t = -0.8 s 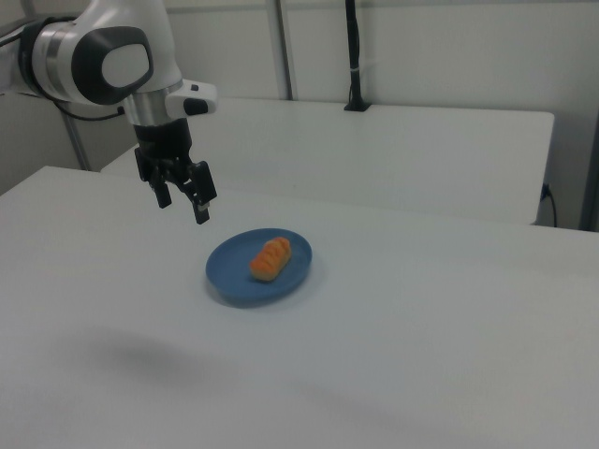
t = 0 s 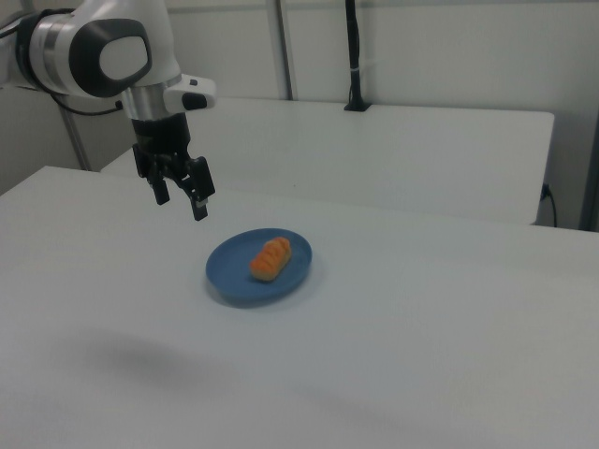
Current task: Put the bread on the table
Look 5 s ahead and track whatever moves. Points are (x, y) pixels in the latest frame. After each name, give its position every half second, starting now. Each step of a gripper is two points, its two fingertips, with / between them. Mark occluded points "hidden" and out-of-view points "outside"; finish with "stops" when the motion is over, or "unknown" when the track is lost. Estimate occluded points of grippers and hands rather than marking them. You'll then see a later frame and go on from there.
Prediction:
orange bread roll: (271, 259) (271, 259) (271, 259) (271, 259) (271, 259) (272, 242) (273, 226) (267, 208) (218, 185) (172, 197) (128, 215)
gripper: (202, 218)/(167, 204) (224, 218)/(190, 205) (266, 220)/(233, 206) (293, 244)/(262, 230) (288, 261)/(256, 248) (277, 265)/(264, 260) (276, 255)/(272, 254) (278, 213)/(274, 212) (228, 191)/(224, 190) (147, 196)/(143, 195) (95, 212)/(91, 211)

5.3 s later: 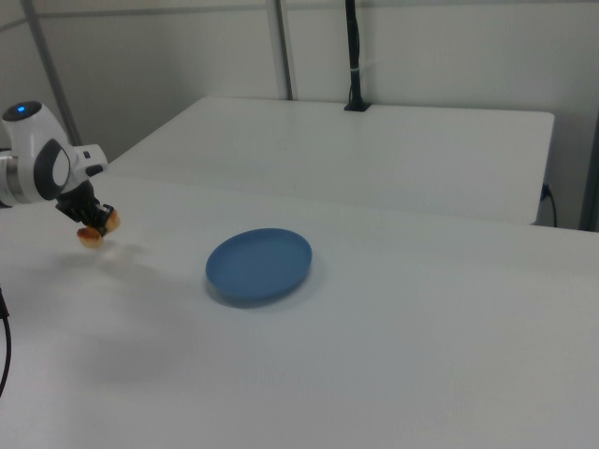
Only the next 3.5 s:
orange bread roll: (98, 227) (98, 236) (98, 244) stops
gripper: (104, 233)/(100, 233) (109, 248)/(103, 247) (116, 250)/(95, 246) (118, 253)/(95, 249) (118, 253)/(94, 248) (120, 224)/(88, 216) (139, 194)/(107, 185) (184, 194)/(149, 182)

